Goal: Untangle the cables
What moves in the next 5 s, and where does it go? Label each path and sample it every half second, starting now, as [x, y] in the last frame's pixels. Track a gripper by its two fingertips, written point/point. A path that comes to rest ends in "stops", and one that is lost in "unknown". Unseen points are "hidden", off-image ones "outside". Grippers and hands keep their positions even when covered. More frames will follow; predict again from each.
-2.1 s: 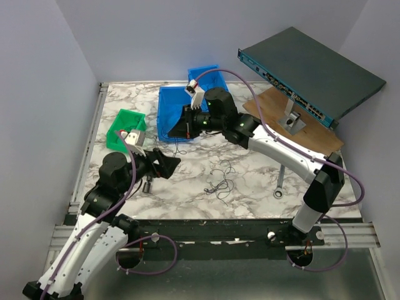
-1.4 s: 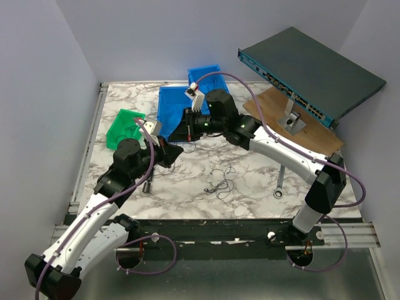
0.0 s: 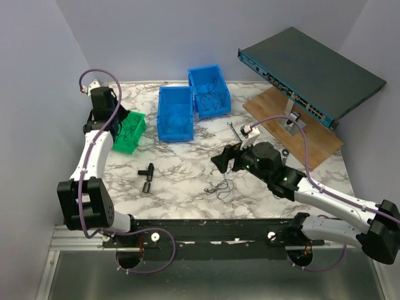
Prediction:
thin black cable: [127, 129] [127, 131] [127, 131] [126, 133] [129, 131] [129, 131] [127, 131] [128, 132] [131, 133] stops
robot's left gripper: [123, 110]/[123, 110] [127, 116]/[127, 116] [121, 112]/[121, 112] [130, 129]/[130, 129] [132, 117]/[133, 117] [136, 119]/[136, 119] [128, 118]/[128, 118] [129, 128]/[131, 126] [114, 118]/[127, 108] [130, 149]/[146, 140] [131, 153]/[143, 142]
robot's right gripper: [212, 158]/[228, 151] [212, 160]/[228, 154] [212, 160]/[228, 153] [213, 159]/[229, 153] [214, 157]/[230, 151] [214, 157]/[230, 151] [217, 155]/[233, 149] [220, 154]/[236, 148] stops

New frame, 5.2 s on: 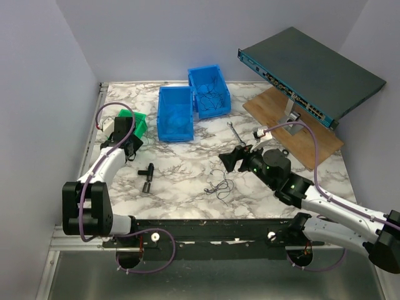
robot's left gripper: [130, 150]/[137, 144] [124, 140]/[124, 139] [112, 130]/[112, 130] [107, 136]/[107, 136] [119, 135]/[119, 135] [123, 137]/[131, 128] [148, 144]/[164, 136] [184, 157]/[199, 161] [191, 155]/[205, 162] [197, 157]/[211, 164] [202, 165]/[213, 170]
robot's right gripper: [220, 154]/[236, 149] [220, 154]/[236, 149] [219, 155]/[235, 150] [219, 155]/[235, 150] [219, 156]/[235, 151] [213, 168]/[231, 164] [220, 177]/[233, 175] [211, 184]/[223, 180] [220, 178]/[234, 172] [225, 173]/[238, 171] [220, 174]/[232, 173]

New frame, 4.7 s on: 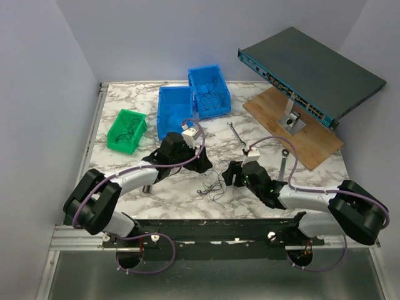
thin dark cable: [215, 182] [215, 183] [215, 183] [213, 175] [200, 160] [191, 155] [190, 163] [186, 165] [184, 166] [190, 166] [200, 168]
thin black cable: [214, 187] [214, 188] [214, 187] [217, 178] [224, 166] [230, 165] [235, 171] [226, 169] [221, 168] [221, 170] [222, 171]
robot's left gripper: [200, 159]/[212, 165] [203, 168]/[214, 173] [208, 171]/[212, 173] [207, 168]/[207, 168] [174, 158]/[174, 158] [148, 155]/[148, 155] [146, 157]/[146, 157] [158, 157]/[158, 157] [159, 156]/[159, 156] [157, 156]/[162, 155] [180, 154]/[194, 159]
robot's right gripper: [223, 173]/[236, 172] [221, 173]/[227, 173] [224, 173]/[224, 173] [227, 169]/[228, 169] [250, 162]/[250, 162] [270, 163]/[270, 164] [272, 167]/[272, 167] [240, 164]/[258, 167] [219, 164]/[236, 164] [230, 162]/[230, 162] [232, 165]/[232, 164]

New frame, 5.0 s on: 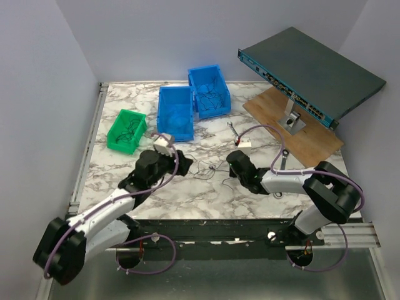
thin dark cable: [200, 168] [202, 169] [201, 169] [171, 169] [156, 166] [154, 160] [166, 161] [171, 163] [173, 164] [175, 166] [175, 167]
thin black cable: [222, 171] [223, 171] [226, 171] [240, 167] [254, 167] [263, 164] [246, 165] [233, 168] [230, 170] [228, 172] [227, 172]
robot's left gripper: [178, 155]/[191, 159] [198, 155]/[210, 162] [208, 165]/[208, 165] [178, 154]/[178, 154] [151, 153]/[151, 153] [138, 156]/[138, 156] [154, 152]/[155, 152] [159, 153]/[160, 153] [152, 155]/[170, 153] [154, 165]/[175, 161] [160, 169]/[178, 168]
robot's right gripper: [232, 165]/[232, 165] [230, 165]/[230, 165] [230, 165]/[230, 165] [252, 160]/[252, 160] [265, 160]/[265, 160] [278, 163]/[278, 163] [262, 159]/[262, 159] [236, 162]/[236, 162] [232, 166]/[232, 166] stops

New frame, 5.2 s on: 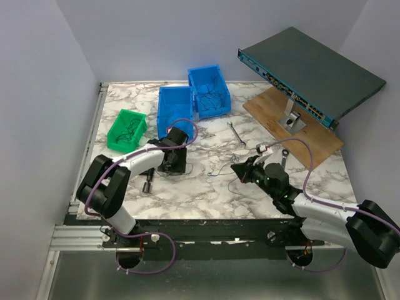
green plastic bin: [127, 131] [127, 131] [127, 131] [127, 131] [127, 131] [127, 131] [127, 131] [127, 131] [127, 131] [129, 132] [143, 141]
thin dark cable: [176, 167] [187, 141] [198, 114] [209, 88] [211, 92] [212, 96] [213, 99] stops
thin black cable: [227, 172] [230, 170] [232, 168] [234, 166] [231, 169] [228, 172] [224, 176] [215, 180] [206, 185] [208, 183] [217, 176]
robot's left gripper: [169, 172]/[182, 172] [182, 175]/[183, 175] [195, 146]/[195, 146] [209, 82]/[209, 82] [206, 83]/[211, 82] [198, 83]/[211, 80] [181, 126]/[197, 128] [142, 140]/[163, 135] [124, 136]/[144, 129] [138, 138]/[139, 138] [156, 141]/[157, 141]
robot's right gripper: [232, 165]/[232, 165] [233, 164]/[233, 164] [237, 160]/[238, 160] [242, 159]/[242, 159] [243, 159]/[243, 159] [242, 160]/[242, 160] [224, 171]/[225, 170] [198, 170]/[198, 170] [205, 179]/[205, 179] [208, 177]/[208, 177] [217, 169]/[217, 169]

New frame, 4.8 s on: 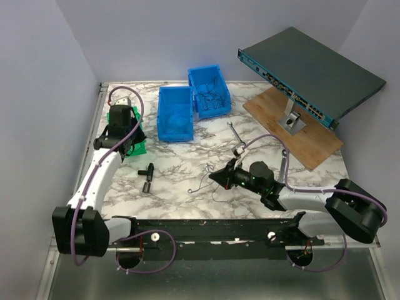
green plastic bin: [127, 132] [169, 154] [207, 165] [220, 166] [219, 165] [217, 165] [217, 165] [221, 159] [227, 150] [231, 142] [231, 142]
thin black cable: hidden hidden hidden hidden [218, 167] [216, 169] [216, 168] [220, 162] [226, 152] [230, 144] [230, 144]
thin black cable: [209, 182] [229, 168] [239, 169] [242, 169] [226, 173] [218, 174] [217, 170] [220, 163] [225, 153] [229, 145] [229, 145]
robot's left gripper: [141, 134]/[143, 134] [178, 158]/[179, 158] [216, 170]/[217, 170] [213, 163]/[233, 167] [171, 156]/[192, 158] [161, 169]/[182, 171] [163, 173]/[183, 175] [163, 177]/[183, 178] [165, 176]/[184, 176] [165, 176]/[184, 177] [164, 170]/[183, 172]
robot's right gripper: [210, 175]/[210, 175] [234, 162]/[234, 162] [245, 163]/[245, 163] [248, 162]/[248, 162] [223, 166]/[223, 166] [213, 164]/[213, 164] [224, 159]/[224, 159] [224, 158]/[224, 158] [238, 142]/[239, 142] [236, 135]/[248, 135] [234, 135]/[255, 135]

